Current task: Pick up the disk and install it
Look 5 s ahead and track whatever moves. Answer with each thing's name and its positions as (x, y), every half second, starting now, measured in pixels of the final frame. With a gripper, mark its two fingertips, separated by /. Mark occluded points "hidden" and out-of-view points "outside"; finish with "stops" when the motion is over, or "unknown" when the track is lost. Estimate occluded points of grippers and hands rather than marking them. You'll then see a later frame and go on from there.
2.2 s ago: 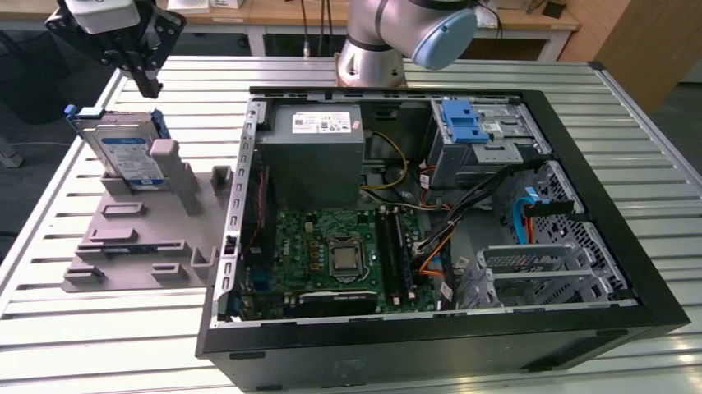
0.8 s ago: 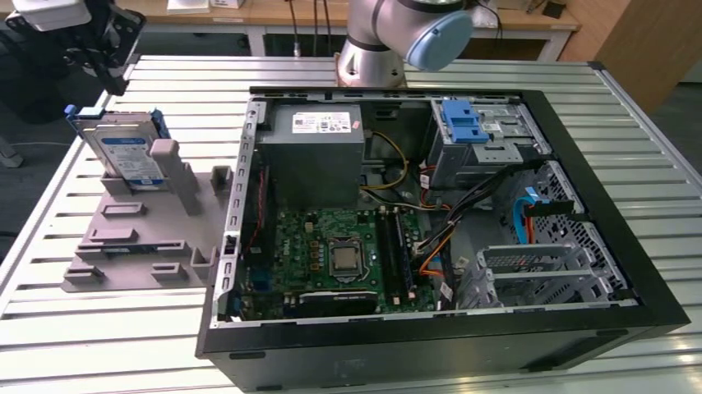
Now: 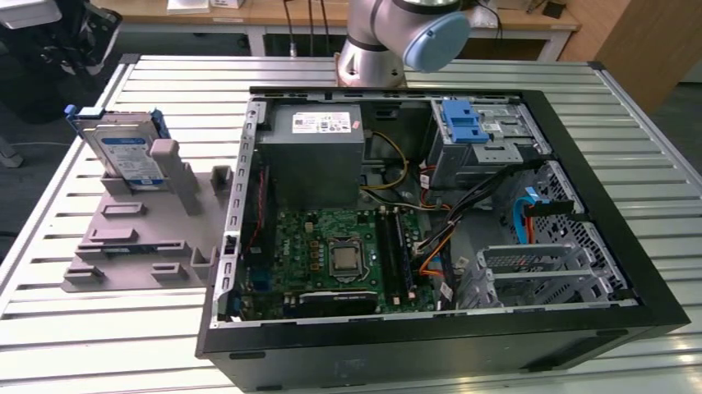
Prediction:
gripper: (101, 91)/(101, 90) (90, 90)/(89, 90) (85, 89)/(85, 89) stops

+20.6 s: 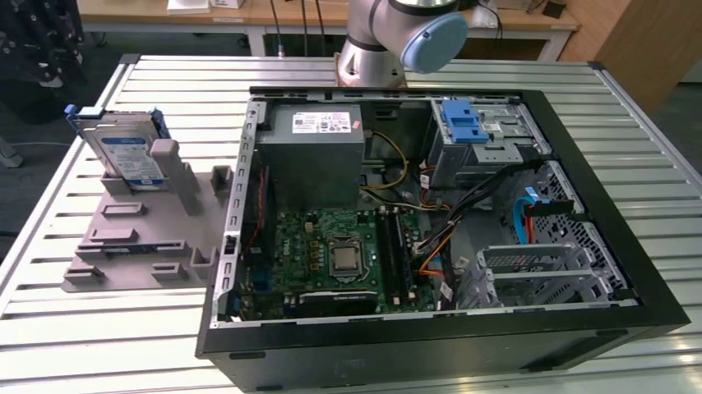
gripper: (82, 88)/(74, 99) (86, 84)/(70, 105) (88, 87)/(72, 112) (91, 92)/(76, 117) (95, 97)/(79, 121) (97, 97)/(80, 126) (100, 101)/(83, 129) (99, 105)/(82, 133) (101, 108)/(84, 136) (102, 113)/(88, 137) (104, 114)/(90, 138)

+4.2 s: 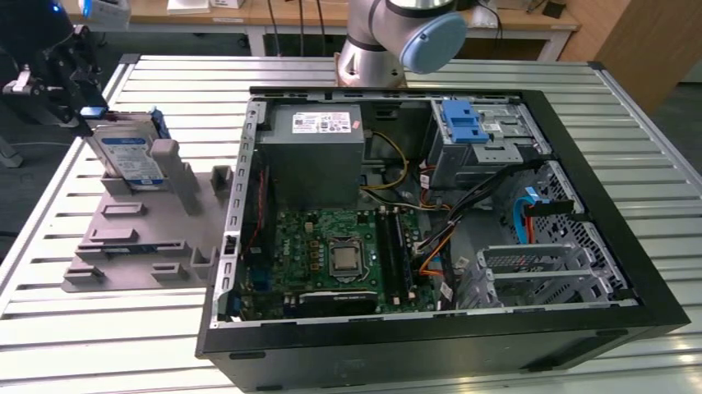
gripper: (102, 110)/(85, 137) (103, 113)/(89, 137) (105, 115)/(90, 139) (106, 117)/(92, 141) (106, 117)/(92, 141) (107, 117)/(92, 141) (107, 119)/(93, 143) stops

